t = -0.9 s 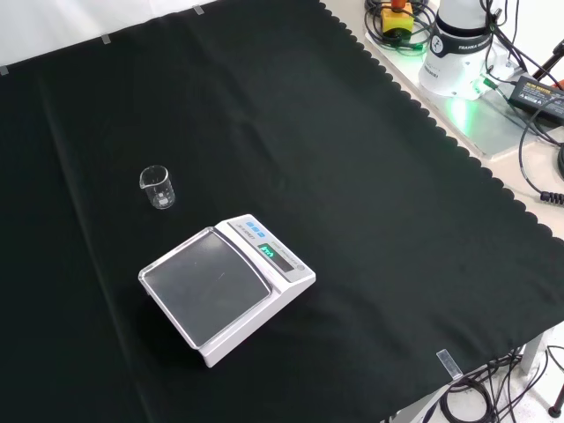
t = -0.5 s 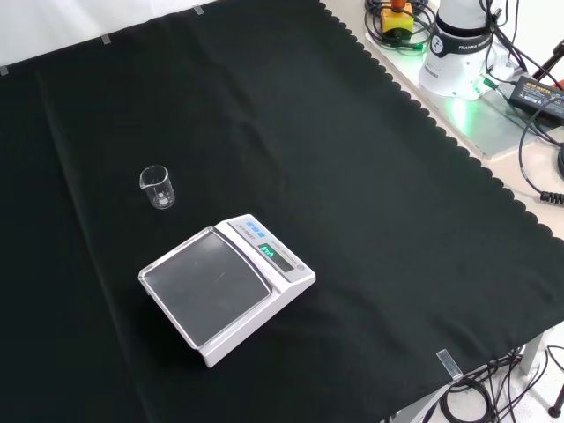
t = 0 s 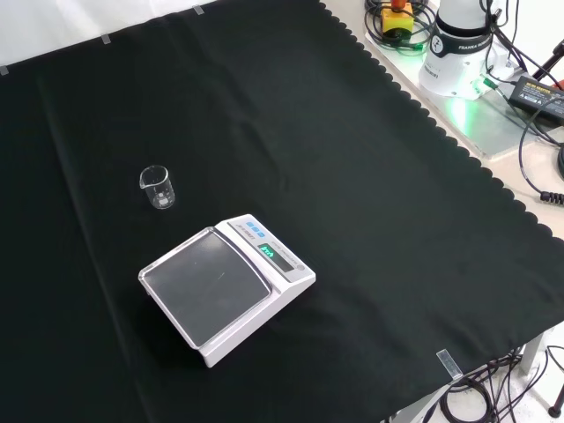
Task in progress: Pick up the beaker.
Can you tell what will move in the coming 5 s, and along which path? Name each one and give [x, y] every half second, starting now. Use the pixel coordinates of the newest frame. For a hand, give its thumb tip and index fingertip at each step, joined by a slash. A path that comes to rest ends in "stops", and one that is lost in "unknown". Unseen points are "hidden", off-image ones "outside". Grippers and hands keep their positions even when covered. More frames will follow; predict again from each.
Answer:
clear glass beaker: [158, 187] [158, 187] [158, 187] [158, 187] [158, 187] [158, 187] [158, 187] [158, 187] [158, 187] [162, 187] [164, 175]
five-fingered robot hand: outside outside [213, 68]/[142, 51] [190, 93]/[121, 78] [151, 134]/[86, 122] [158, 154]/[98, 144] [166, 173]/[110, 167] [168, 185]/[116, 177] [168, 194]/[119, 183] [176, 197]/[135, 185] [180, 185]/[144, 171]

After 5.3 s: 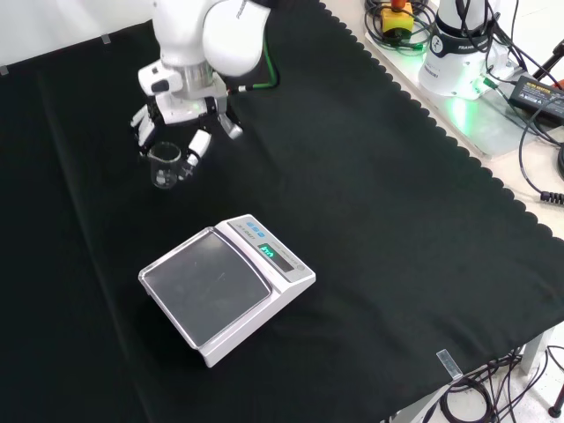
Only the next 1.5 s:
clear glass beaker: [165, 165] [167, 105] [205, 43] [245, 21]
five-fingered robot hand: [182, 176]/[145, 160] [188, 119]/[145, 100] [230, 60]/[182, 37] [271, 34]/[221, 12]

